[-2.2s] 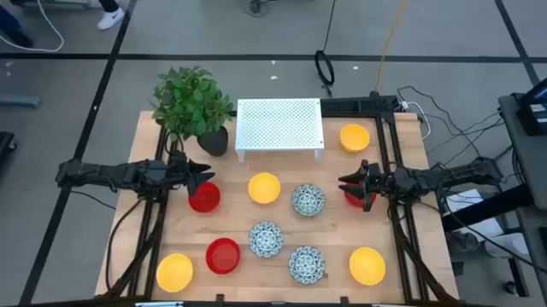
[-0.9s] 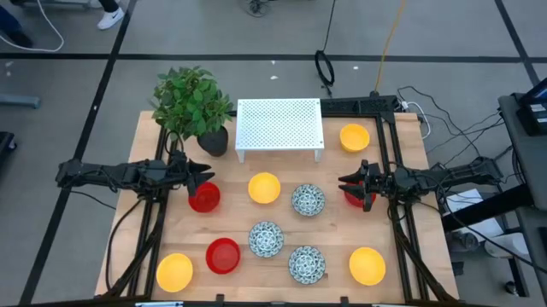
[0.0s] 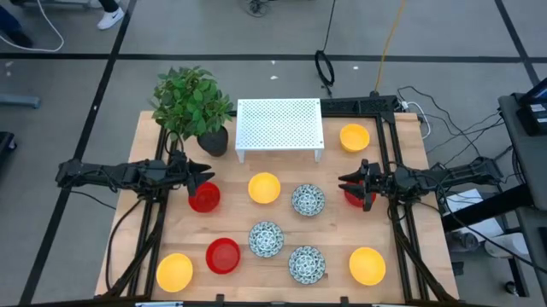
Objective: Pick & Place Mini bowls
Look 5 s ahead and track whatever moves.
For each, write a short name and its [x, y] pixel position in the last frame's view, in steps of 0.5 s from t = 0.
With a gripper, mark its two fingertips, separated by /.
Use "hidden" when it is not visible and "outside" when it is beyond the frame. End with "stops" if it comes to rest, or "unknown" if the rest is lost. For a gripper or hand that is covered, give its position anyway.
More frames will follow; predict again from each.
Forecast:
blue patterned mini bowl: [308, 200] [308, 200] [308, 200] [308, 200] [308, 200] [308, 200] [308, 199] [309, 197] [311, 191] [313, 169] [311, 125]
robot's right gripper: [338, 185]/[338, 179] [339, 183]/[339, 177] [343, 177]/[342, 171] [344, 174]/[342, 169] [333, 181]/[334, 176] [325, 201]/[325, 191] [316, 215]/[313, 205] [313, 215]/[310, 205] [312, 209]/[312, 209] [310, 184]/[310, 184] [305, 139]/[305, 139]

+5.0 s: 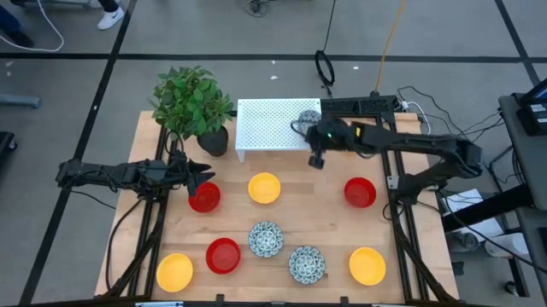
blue patterned mini bowl: [311, 125] [312, 111] [309, 108] stops
robot's right gripper: [305, 139]/[305, 139] [304, 123]/[304, 123] [299, 116]/[299, 116] [296, 122]/[296, 122] [297, 124]/[299, 121] [300, 120]/[305, 113] [303, 115]/[309, 107] [307, 177]/[307, 167] [305, 222]/[302, 212] [310, 252]/[307, 240] [306, 256]/[304, 246]

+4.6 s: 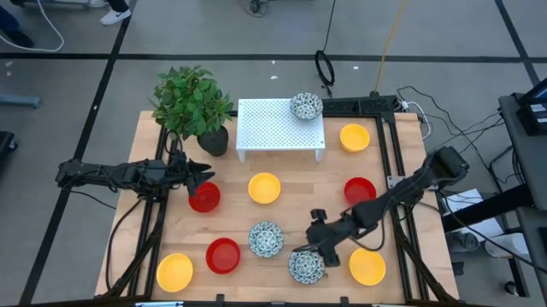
blue patterned mini bowl: [307, 265] [307, 265] [301, 241] [298, 180] [303, 124] [307, 103] [308, 100] [306, 102] stops
robot's right gripper: [309, 251]/[306, 239] [306, 255]/[304, 247] [300, 243]/[300, 243] [299, 165]/[299, 165] [312, 105]/[312, 105] [318, 97]/[318, 97] [317, 94]/[317, 94] [315, 97]/[315, 97] [315, 96]/[316, 96] [312, 94]/[316, 92] [304, 112]/[307, 106]

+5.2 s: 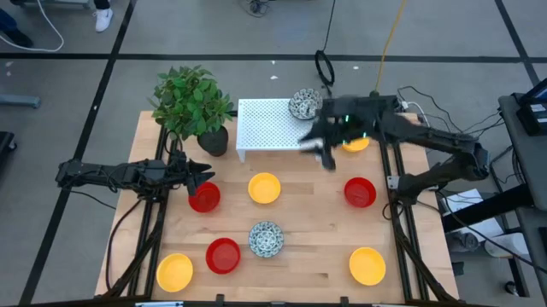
blue patterned mini bowl: [266, 239] [266, 239] [266, 239] [266, 239] [269, 235] [273, 213] [290, 152] [310, 99] [311, 96] [310, 99] [308, 101]
robot's right gripper: [298, 151]/[298, 143] [285, 215]/[282, 206] [291, 258]/[285, 248] [275, 260]/[270, 250] [277, 250]/[274, 244] [274, 246]/[274, 246] [287, 158]/[287, 158] [299, 111]/[299, 111] stops

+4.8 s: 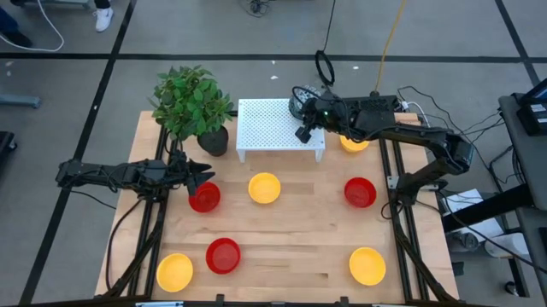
red mini bowl: [204, 197] [204, 197] [204, 197] [204, 197] [204, 197] [204, 197] [204, 197] [207, 200] [213, 204] [221, 201] [238, 165]
robot's left gripper: [212, 166]/[215, 173] [212, 166]/[215, 173] [212, 166]/[215, 173] [212, 164]/[215, 170] [213, 161]/[213, 168] [224, 193]/[219, 201] [224, 210]/[226, 220] [211, 205]/[217, 214] [212, 213]/[212, 214] [228, 222]/[228, 222] [251, 175]/[251, 175]
robot's right gripper: [299, 111]/[299, 111] [297, 111]/[298, 109] [295, 106]/[300, 100] [304, 119]/[310, 110] [305, 150]/[308, 140] [304, 158]/[307, 148] [303, 161]/[306, 152] stops

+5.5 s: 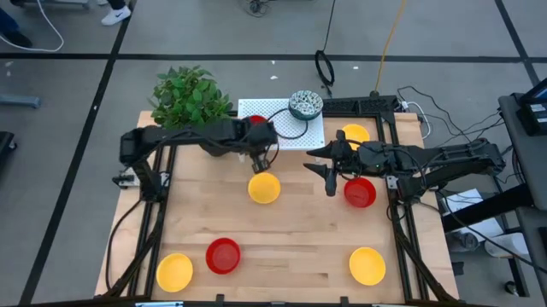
red mini bowl: [256, 130] [255, 121] [254, 113] [254, 107] stops
red mini bowl: [223, 256] [223, 256] [223, 256] [223, 256] [223, 256] [223, 255] [225, 252] [227, 249] [238, 237] [257, 195] [271, 148]
robot's left gripper: [263, 146]/[263, 146] [259, 129]/[259, 130] [263, 116]/[265, 121] [260, 109]/[264, 119] [270, 161]/[273, 172] [242, 239]/[246, 249] [233, 261]/[239, 270] [237, 261]/[238, 263] [238, 263]/[238, 263] [268, 211]/[268, 211] [274, 131]/[274, 131]
robot's right gripper: [304, 163]/[307, 153] [304, 163]/[307, 153] [304, 163]/[307, 153] [304, 163]/[307, 153] [304, 163]/[307, 153] [304, 164]/[307, 154] [304, 178]/[305, 168] [307, 190]/[307, 180] [309, 193]/[309, 183] [313, 188]/[313, 177] [317, 164]/[319, 153]

